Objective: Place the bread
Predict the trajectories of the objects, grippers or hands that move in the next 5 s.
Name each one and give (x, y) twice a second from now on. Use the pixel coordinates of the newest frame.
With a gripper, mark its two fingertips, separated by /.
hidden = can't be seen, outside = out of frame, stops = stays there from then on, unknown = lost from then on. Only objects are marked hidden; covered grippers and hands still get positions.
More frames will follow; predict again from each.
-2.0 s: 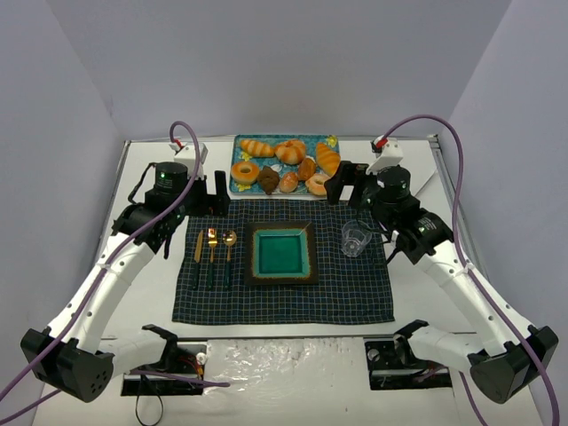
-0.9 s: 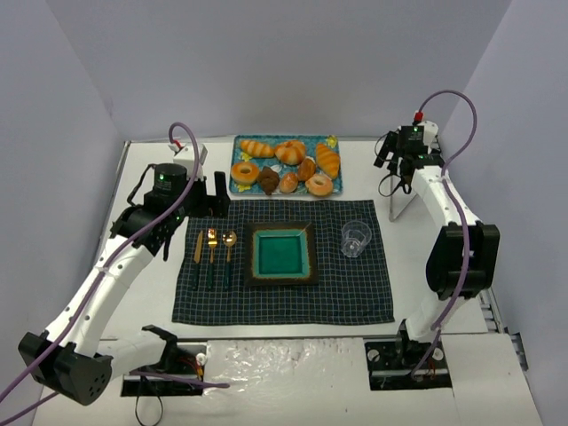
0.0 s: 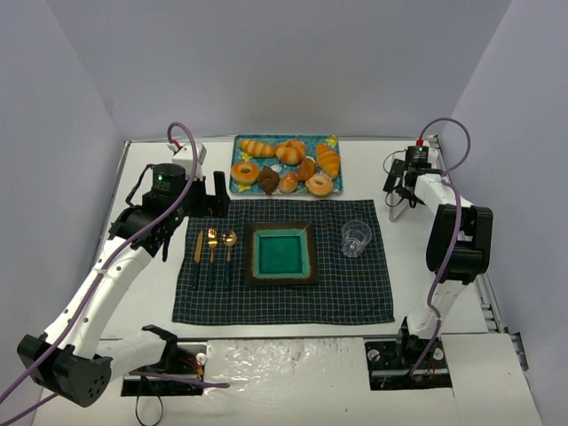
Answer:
metal tongs: (404, 188) (404, 188) (404, 188) (404, 188) (404, 187) (404, 184) (404, 180) (399, 175) (391, 168) (365, 158) (341, 157)
right gripper: (386, 190)/(411, 201) (382, 194)/(413, 207) (383, 195)/(413, 207) (384, 195)/(413, 207) (387, 195)/(410, 205) (389, 194)/(409, 203) (390, 191)/(408, 199) (384, 189)/(403, 195) (378, 183)/(397, 187) (356, 173)/(375, 175) (336, 173)/(354, 172)

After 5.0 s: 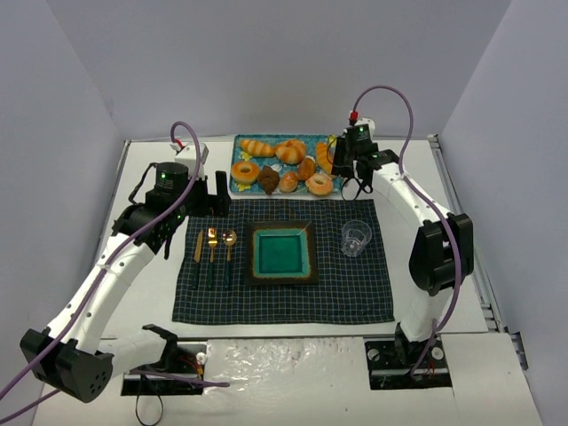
metal tongs: (340, 157) (330, 162) (330, 162) (329, 164) (328, 167) (328, 168) (329, 168) (332, 162) (332, 160) (332, 158) (300, 201)
large striped croissant: (328, 159) (328, 159) (328, 159) (328, 159) (327, 159) (327, 159) (327, 159) (330, 156) (326, 149) (320, 141) (279, 183)
right gripper: (335, 173)/(352, 172) (325, 178)/(343, 176) (325, 178)/(343, 176) (324, 179)/(343, 177) (323, 181)/(343, 179) (324, 182)/(343, 180) (325, 182)/(342, 180) (328, 179)/(344, 177) (330, 178)/(346, 175) (331, 178)/(348, 172) (308, 220)/(322, 211)

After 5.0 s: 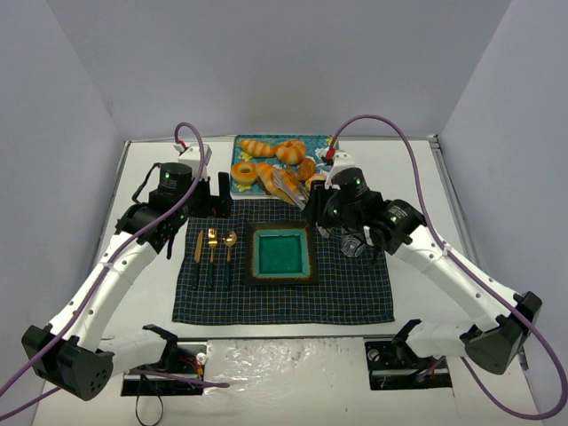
metal tongs: (300, 201) (292, 247) (288, 258) (287, 261) (288, 256) (297, 230) (306, 203) (315, 180) (313, 173) stops
large striped croissant: (279, 183) (269, 232) (268, 243) stops
right gripper: (308, 220)/(322, 211) (298, 263)/(311, 255) (294, 273)/(308, 264) (292, 276)/(307, 267) (291, 273)/(309, 262) (299, 248)/(316, 239) (306, 222)/(324, 215) (311, 198)/(330, 193) (308, 188)/(328, 185) stops

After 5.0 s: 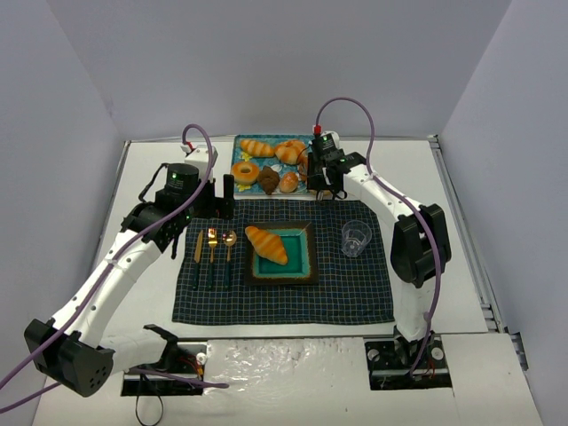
metal tongs: (314, 175) (321, 167) (325, 178) (326, 206) (327, 244) (325, 252) (319, 258) (317, 258) (318, 255) (320, 247) (346, 205)
oval brown bread: (306, 167) (311, 158) (313, 164) (309, 189) (306, 226) (308, 235) (303, 240) (302, 241) stops
right gripper: (311, 188)/(327, 185) (315, 182)/(332, 179) (325, 193)/(340, 189) (329, 223)/(344, 216) (331, 259)/(345, 251) (330, 267)/(344, 259) (324, 272)/(338, 264) (321, 273)/(337, 264) (319, 271)/(339, 262) (320, 265)/(340, 257) (340, 226)/(361, 224)

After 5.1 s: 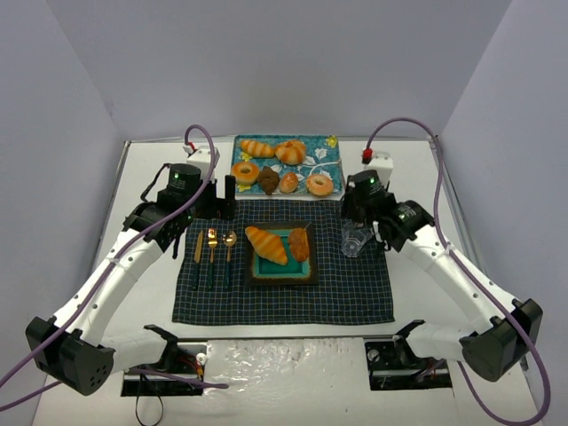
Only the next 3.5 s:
metal tongs: (352, 195) (395, 166) (401, 166) (406, 168) (401, 175) (401, 180) stops
right gripper: (345, 217)/(366, 216) (382, 180)/(403, 184) (387, 179)/(407, 185) (391, 179)/(411, 186) (386, 185)/(408, 194) (382, 190)/(410, 200) (374, 179)/(404, 190) (351, 174)/(373, 181)

